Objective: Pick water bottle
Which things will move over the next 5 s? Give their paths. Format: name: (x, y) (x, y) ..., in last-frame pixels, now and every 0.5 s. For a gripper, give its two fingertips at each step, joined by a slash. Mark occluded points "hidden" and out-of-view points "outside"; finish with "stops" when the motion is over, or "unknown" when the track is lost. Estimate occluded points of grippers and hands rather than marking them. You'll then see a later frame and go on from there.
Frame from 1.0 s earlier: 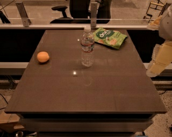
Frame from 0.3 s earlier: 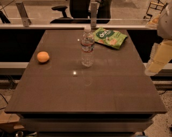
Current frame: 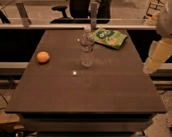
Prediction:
robot gripper: (146, 71)/(145, 24) (140, 69)/(142, 23) (131, 66)/(138, 24) (124, 63)/(133, 27) (119, 61)/(127, 29) (114, 60)/(122, 29) (109, 59)/(117, 28) (104, 60)/(111, 29) (98, 61)/(102, 30) (92, 62)/(96, 30) (88, 64)/(91, 32)

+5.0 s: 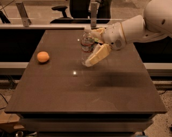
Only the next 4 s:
clear plastic water bottle: (88, 47) (88, 47) (88, 47) (88, 48) (97, 45) (107, 41) (113, 37) (112, 30) (112, 24)
robot gripper: (88, 64)/(91, 32) (85, 60)/(87, 32) (83, 56)/(84, 31) (83, 48)/(86, 36) (92, 44)/(94, 33) (102, 41)/(103, 29) (108, 37)/(109, 24) (107, 29)/(108, 15) (106, 21)/(108, 8)

